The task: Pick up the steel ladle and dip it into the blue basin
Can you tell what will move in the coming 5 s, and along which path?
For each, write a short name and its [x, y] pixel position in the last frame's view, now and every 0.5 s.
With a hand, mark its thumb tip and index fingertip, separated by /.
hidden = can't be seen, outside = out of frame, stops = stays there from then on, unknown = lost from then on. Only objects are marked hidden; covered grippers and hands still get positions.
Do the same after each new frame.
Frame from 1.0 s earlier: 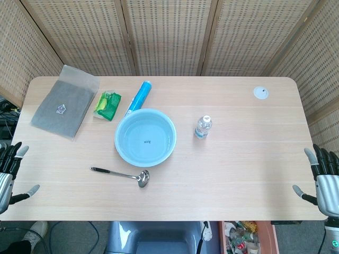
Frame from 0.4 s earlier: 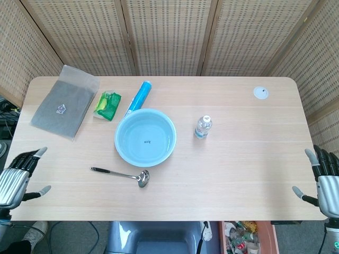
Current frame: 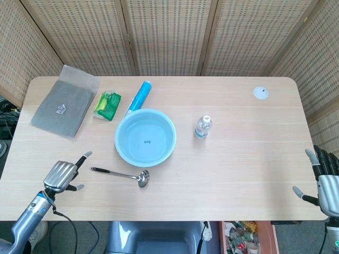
steel ladle with black handle: [124, 176] [124, 176] [124, 176] [124, 176] [124, 176] [124, 176] [122, 177] [122, 176] [122, 174] [124, 166] [126, 140]
left robot hand: [83, 186]/[91, 152] [94, 180]/[101, 161] [100, 176]/[104, 164] [101, 175]/[105, 166] [104, 174]/[107, 167] [104, 175]/[107, 168] [103, 174]/[105, 169] [101, 173]/[103, 168] [98, 173]/[100, 167] [100, 165]/[101, 159] [101, 141]/[102, 135]

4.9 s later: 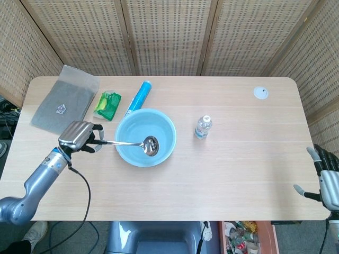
steel ladle with black handle: [126, 144] [129, 128] [134, 130] [138, 134] [142, 138] [143, 137] [141, 134] [140, 131] [138, 132] [135, 131] [132, 131]
left robot hand: [101, 146]/[102, 139] [105, 128]/[106, 122] [113, 129]/[115, 123] [118, 130]/[121, 125] [123, 132]/[126, 127] [123, 133]/[126, 128] [120, 132]/[123, 126] [118, 129]/[120, 123] [114, 131]/[117, 124] [113, 131]/[114, 124] [111, 131]/[112, 124]
right robot hand: [295, 185]/[308, 148] [300, 180]/[315, 143] [303, 178]/[320, 141] [305, 177]/[322, 141] [306, 177]/[324, 140] [306, 177]/[324, 141] [305, 177]/[322, 141] stops

